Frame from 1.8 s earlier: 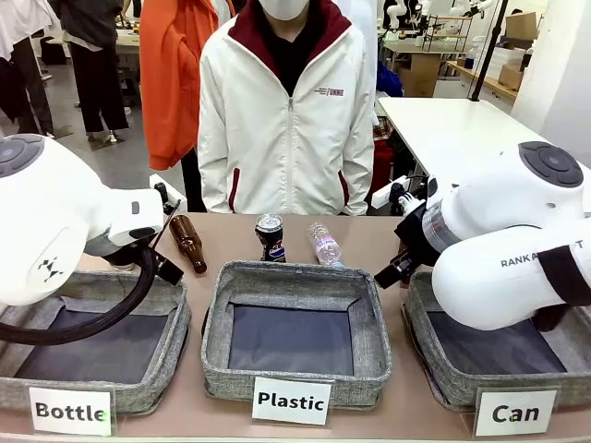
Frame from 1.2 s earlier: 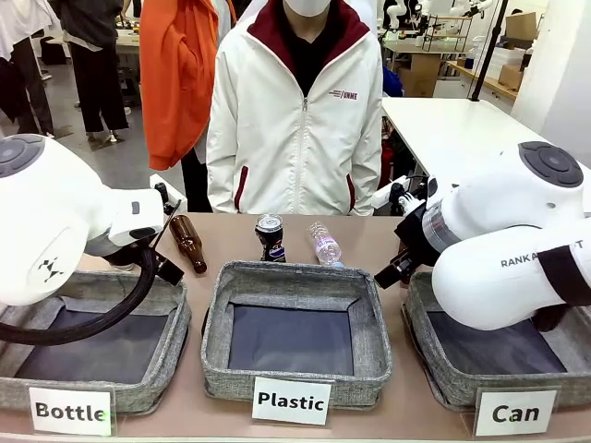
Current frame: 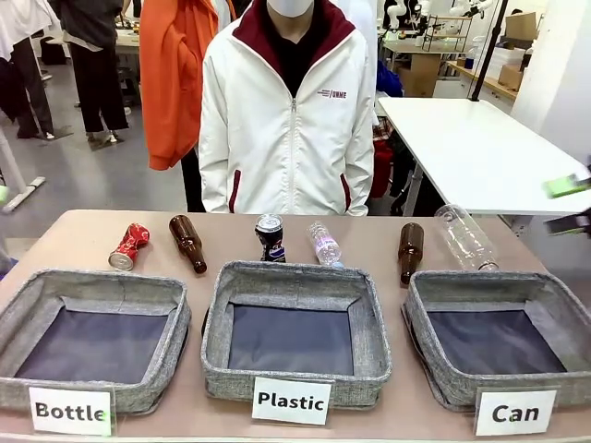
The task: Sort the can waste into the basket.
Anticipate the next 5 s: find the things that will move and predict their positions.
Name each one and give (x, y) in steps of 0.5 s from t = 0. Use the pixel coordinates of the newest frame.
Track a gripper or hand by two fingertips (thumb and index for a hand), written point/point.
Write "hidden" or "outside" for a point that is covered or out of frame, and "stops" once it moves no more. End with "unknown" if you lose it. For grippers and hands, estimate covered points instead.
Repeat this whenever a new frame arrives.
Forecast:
large clear plastic bottle: (466, 240) (466, 240) (466, 240) (466, 240) (469, 240) (455, 223) (388, 241) (297, 293) (290, 333) stops
hand on the right: outside outside (344, 216)/(353, 222) (394, 219)/(414, 222) (437, 223)/(468, 222) (425, 213)/(457, 204) (374, 216)/(399, 215) (314, 258)/(332, 270) (307, 264)/(310, 274) (326, 169)/(328, 176) outside
robot's left gripper: outside outside outside outside (86, 210)/(44, 218) (89, 217)/(49, 225) (123, 224)/(89, 227) (148, 245)/(114, 248) (151, 250)/(116, 253) (140, 251)/(128, 252) (140, 252)/(130, 253)
robot's right gripper: (555, 228)/(557, 187) outside outside stops

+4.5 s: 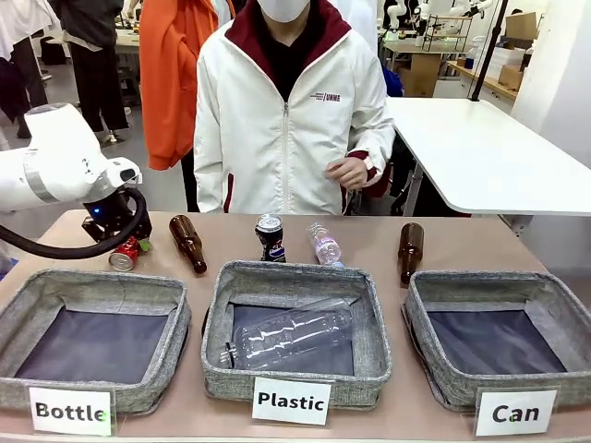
crushed red can: (129, 246) (126, 243) (120, 239) (112, 231) (130, 231) (147, 230) (164, 229) (181, 228) (329, 224) (466, 233) (517, 264)
brown glass bottle: (410, 251) (410, 251) (410, 251) (408, 249) (400, 238) (392, 228) (384, 217) (377, 207) hidden hidden hidden
hand on the left: outside outside outside outside outside outside outside (269, 197)/(264, 205) outside (266, 180)/(260, 186) outside
hand on the right: (326, 169)/(328, 176) outside outside outside outside outside outside (363, 199)/(387, 210) (296, 182)/(302, 194) (292, 181)/(297, 189) outside
robot's left gripper: (140, 251)/(128, 252) (140, 252)/(130, 253) (134, 251)/(134, 251) (117, 243)/(117, 243) (115, 243)/(115, 243) (107, 246)/(106, 245) (129, 234)/(129, 234) (192, 245)/(192, 245) (342, 244)/(342, 244) (491, 253)/(491, 253) (524, 285)/(524, 285)

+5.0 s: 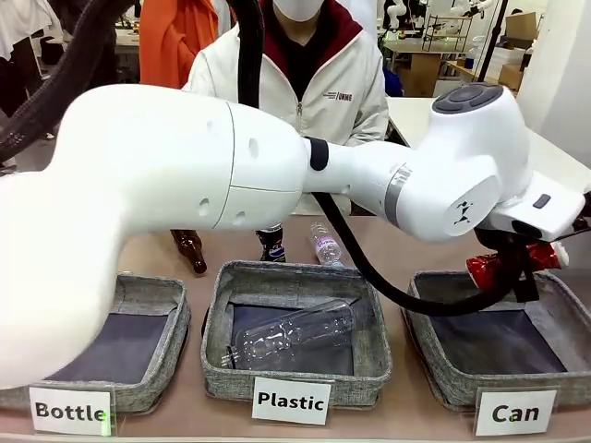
crushed red can: (517, 264) (513, 278) (531, 331) (533, 354) stops
brown glass bottle: (187, 242) (187, 242) (187, 242) (187, 242) (187, 242) (187, 242) (187, 242) (187, 242) (187, 242) (174, 237) (142, 237)
brown glass bottle: hidden (119, 324) (126, 332) (129, 336) stops
hand on the left: outside (145, 299)/(121, 305) outside (264, 172)/(259, 178) (255, 169)/(251, 176) (250, 169)/(246, 176) (256, 168)/(252, 175) (236, 181)/(229, 190) (212, 216)/(200, 228) (190, 239)/(170, 247) (158, 240)/(128, 243)
hand on the right: outside (301, 186)/(305, 192) (298, 186)/(301, 193) (281, 178)/(281, 188) (264, 171)/(259, 183) (261, 170)/(255, 182) (272, 170)/(265, 181) (283, 168)/(276, 181) (286, 168)/(280, 182) stops
robot's left gripper: (524, 285)/(524, 285) (522, 307)/(513, 269) (520, 303)/(509, 265) (477, 300)/(466, 264) (399, 219)/(387, 195) (230, 170)/(207, 159) (41, 187)/(38, 208) outside/(15, 214) (0, 183)/(14, 207) (0, 184)/(14, 208) outside/(10, 208)
robot's right gripper: outside outside outside outside outside (527, 240)/(539, 191) (480, 229)/(494, 173) (481, 228)/(495, 171) (481, 227)/(496, 171) (471, 233)/(479, 190) (385, 225)/(379, 234)

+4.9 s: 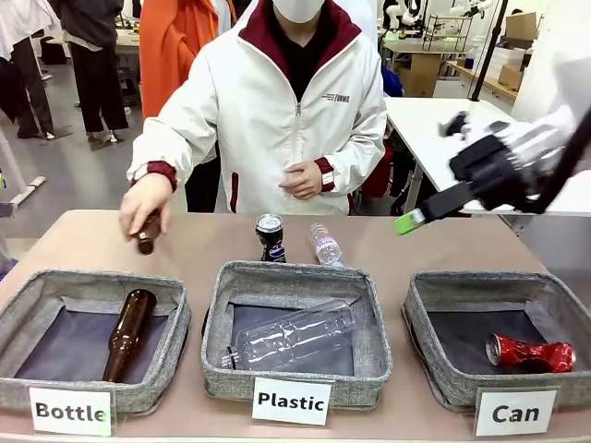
brown glass bottle: (148, 226) (120, 280) (91, 333) stops
black Pepsi can: (271, 240) (271, 240) (271, 240) (271, 240) (271, 240) (270, 240) (270, 241) (267, 236) (264, 231) (269, 213) (365, 222)
brown glass bottle: (129, 336) (136, 336) (142, 336) (144, 336) (140, 337) (137, 337) (134, 337) stops
hand on the left: (164, 231)/(134, 233) (135, 277)/(103, 286) (105, 323)/(72, 340) (145, 195)/(128, 209) (282, 179)/(280, 190) (282, 178)/(281, 191) (285, 178)/(284, 192) (290, 179)/(289, 192) (295, 179)/(293, 191) (295, 182)/(292, 193) (289, 183)/(288, 194)
hand on the right: (284, 170)/(280, 186) (285, 172)/(282, 188) (285, 174)/(284, 190) (285, 172)/(280, 188) (281, 171)/(280, 186) (275, 170)/(274, 185) (276, 170)/(277, 185) (282, 175)/(285, 188) (289, 180)/(293, 192) (300, 193)/(309, 204) (312, 226)/(325, 237)
robot's left gripper: (0, 185)/(14, 209) outside outside outside (57, 207)/(73, 224) (43, 196)/(63, 213) stops
robot's right gripper: (395, 228)/(389, 229) (353, 214)/(348, 230) (315, 210)/(311, 225) (317, 213)/(313, 229) (299, 221)/(297, 240) (285, 230)/(283, 253) (273, 237)/(270, 258) (257, 242)/(255, 249) (256, 237)/(253, 245) (263, 205)/(261, 213) (335, 209)/(343, 218)

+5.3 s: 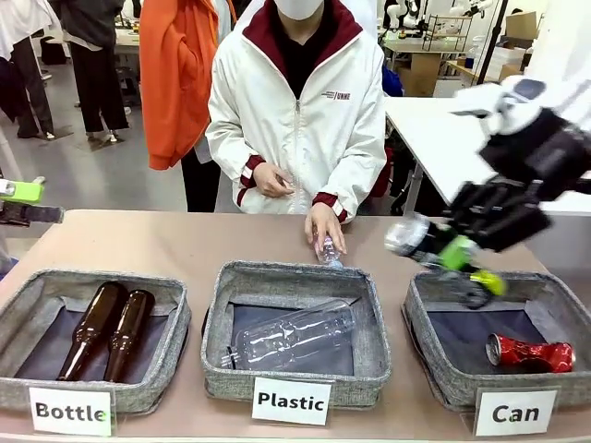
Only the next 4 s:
crushed red can: (530, 354) (530, 354) (530, 354) (532, 356) (539, 364) stops
black Pepsi can: (445, 260) (559, 250) (576, 268) (533, 325) (479, 334) stops
small plastic bottle with blue cap: (325, 246) (307, 221) (278, 269) (284, 311) (287, 306) stops
hand on the left: (292, 180)/(293, 192) (293, 181)/(293, 194) (282, 185)/(282, 197) (277, 188)/(278, 200) (284, 188)/(284, 198) (284, 182)/(281, 191) (274, 181)/(272, 189) stops
hand on the right: (309, 242)/(320, 251) (302, 210)/(313, 225) (277, 261)/(288, 272) (272, 272)/(281, 278) (299, 196)/(306, 202) outside outside outside outside
robot's right gripper: (428, 252)/(439, 261) (570, 238)/(568, 252) (576, 262)/(571, 275) (574, 259)/(567, 282) (563, 255)/(554, 282) (557, 243)/(585, 237) (568, 229)/outside stops

